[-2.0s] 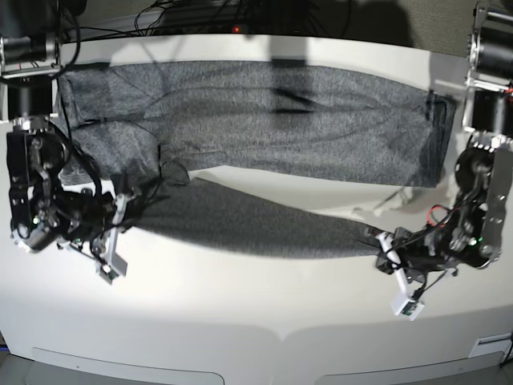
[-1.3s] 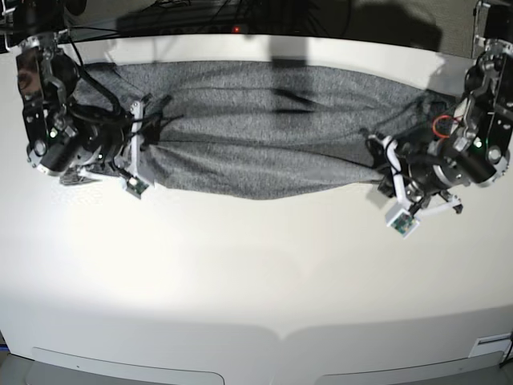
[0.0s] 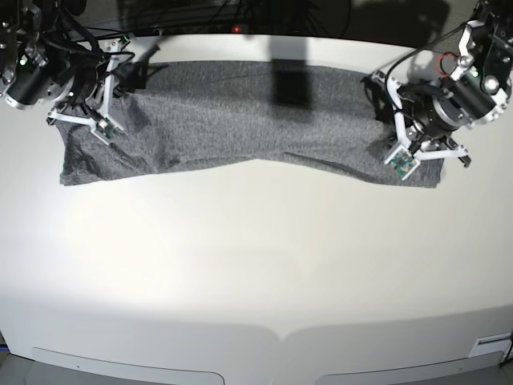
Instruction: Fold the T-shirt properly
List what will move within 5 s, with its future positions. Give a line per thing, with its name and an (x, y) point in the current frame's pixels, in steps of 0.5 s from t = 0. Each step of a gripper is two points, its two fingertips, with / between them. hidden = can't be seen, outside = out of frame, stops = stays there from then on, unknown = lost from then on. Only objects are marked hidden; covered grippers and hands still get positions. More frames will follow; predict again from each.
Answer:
grey T-shirt: (250, 121) (250, 121) (250, 122) (250, 122) (250, 122) (250, 122) (250, 122) (250, 122) (250, 122) (258, 148) (261, 156)
robot's left gripper: (391, 140)/(390, 139) (390, 167)/(389, 166) (398, 211)/(397, 210) (401, 142)/(400, 141) (392, 132)/(391, 132) (402, 133)/(387, 121) (436, 144)/(421, 132) (430, 159)/(414, 148) (383, 168)/(365, 159) (375, 153)/(360, 146) (382, 170)/(366, 163)
robot's right gripper: (127, 97)/(127, 98) (139, 102)/(138, 102) (142, 134)/(141, 135) (145, 118)/(145, 118) (154, 107)/(154, 107) (162, 101)/(152, 111) (164, 105)/(153, 114) (182, 122)/(171, 133) (187, 144)/(174, 152) (188, 154)/(177, 158) (188, 168)/(177, 171)

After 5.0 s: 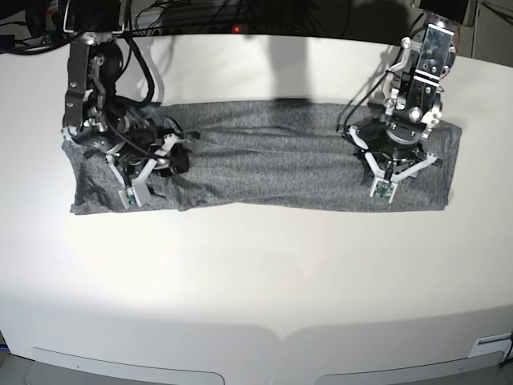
robot's left gripper: (382, 170)/(366, 163) (385, 185)/(369, 178) (384, 205)/(366, 197) (393, 209)/(356, 193) (403, 213)/(367, 196) (443, 227)/(411, 206) (495, 239)/(462, 225) (500, 180)/(477, 175) (470, 156)/(451, 159) (433, 156)/(415, 157) (424, 156)/(409, 160)
robot's right gripper: (188, 168)/(177, 171) (193, 197)/(183, 201) (190, 221)/(177, 228) (172, 224)/(153, 232) (132, 230)/(114, 234) (136, 226)/(118, 230) (136, 225)/(118, 229) stops

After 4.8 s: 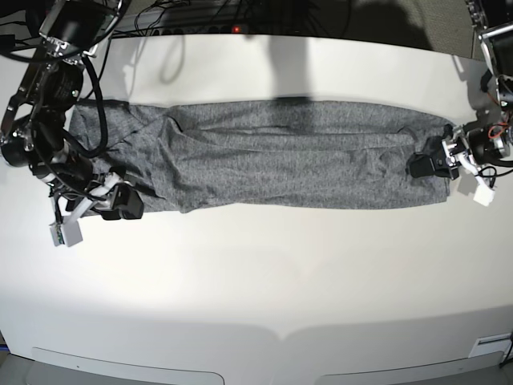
grey T-shirt: (260, 156) (257, 155) (257, 161) (239, 161) (223, 160) (212, 160) (207, 160) stops
robot's left gripper: (426, 158)/(411, 161) (419, 155)/(418, 156) (429, 179)/(427, 180) (417, 197)/(416, 197) (339, 197)/(338, 198) (308, 189)/(308, 190) (272, 163)/(270, 165) (261, 174)/(259, 175) (304, 181)/(299, 181) (271, 188)/(267, 187) (284, 202)/(281, 199)
robot's right gripper: (138, 223)/(120, 227) (138, 223)/(121, 227) (138, 223)/(121, 227) (145, 228)/(127, 232) (154, 228)/(135, 232) (153, 230)/(135, 233) (153, 230)/(135, 233) (153, 230)/(135, 233) (153, 230)/(135, 233) (150, 236)/(132, 240) (74, 231)/(55, 233)

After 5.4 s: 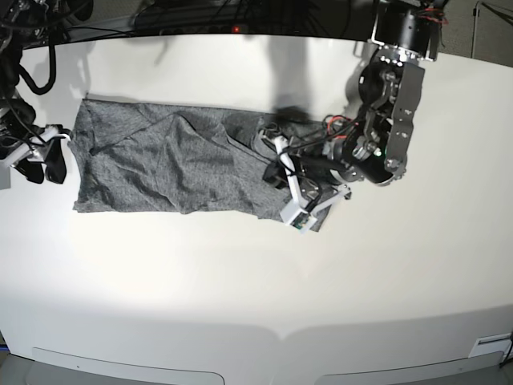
robot's left gripper: (269, 177)/(265, 175) (293, 185)/(273, 176) (313, 189)/(286, 178) (261, 188)/(234, 177) (259, 194)/(232, 182) (291, 206)/(263, 191) (293, 190)/(265, 175) (299, 196)/(270, 183) (296, 184)/(272, 173) (283, 176)/(282, 175) (240, 179)/(239, 179)
robot's right gripper: (66, 188)/(47, 192) (65, 184)/(46, 187) (65, 182)/(47, 186) (66, 185)/(48, 188) (67, 183)/(48, 186) (67, 184)/(49, 187) (68, 184)/(50, 187) (73, 181)/(55, 184) stops

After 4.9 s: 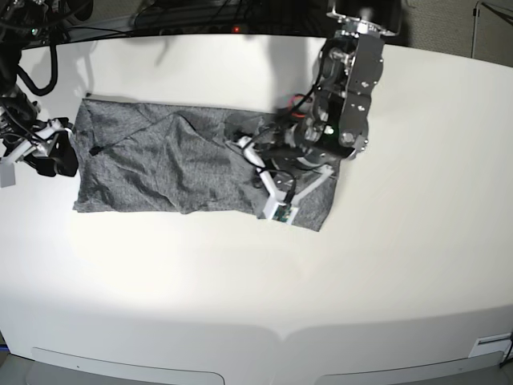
grey T-shirt: (207, 163) (207, 163) (207, 163) (207, 163) (207, 163) (208, 163) (210, 163) (238, 165) (257, 167) (271, 170) (275, 170)
robot's left gripper: (253, 177)/(253, 177) (205, 193)/(204, 192) (206, 214)/(186, 201) (214, 217)/(194, 203) (212, 217)/(192, 203) (222, 200)/(204, 186) (293, 181)/(276, 167) (297, 170)/(281, 155) (319, 182)/(302, 166) (398, 177)/(380, 165) (399, 144)/(382, 131)
robot's right gripper: (74, 181)/(56, 185) (78, 181)/(60, 184) (78, 181)/(60, 184) (66, 182)/(39, 186) (57, 175)/(33, 171) (100, 161)/(77, 161) (111, 166)/(107, 166) (159, 194)/(157, 194) (218, 208)/(217, 209) (285, 232)/(284, 233) (334, 209)/(325, 214)

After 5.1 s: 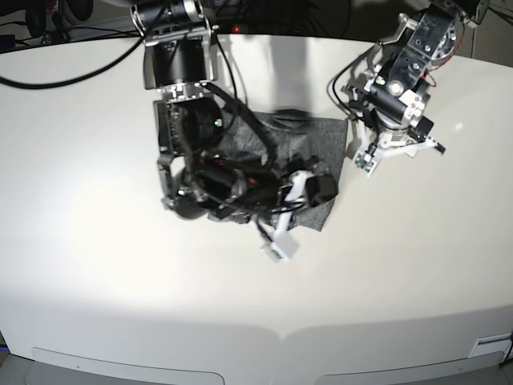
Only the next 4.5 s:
grey T-shirt: (276, 169) (276, 170) (276, 170) (277, 173) (279, 173) (279, 172) (279, 172) (279, 172) (283, 157) (285, 150)
robot's left gripper: (399, 142)/(382, 130) (396, 148)/(379, 136) (385, 151)/(367, 139) (384, 153)/(366, 141) (383, 155)/(365, 143) (302, 126)/(283, 111) (313, 126)/(297, 112) (329, 157)/(313, 143) (334, 164)/(318, 150) (350, 180)/(332, 168)
robot's right gripper: (344, 199)/(336, 205) (322, 223)/(313, 229) (263, 218)/(254, 223) (311, 245)/(302, 251) (328, 272)/(318, 277) (273, 257)/(264, 262) (278, 212)/(270, 218) (261, 199)/(254, 204) (251, 145)/(243, 152) (253, 141)/(245, 147)

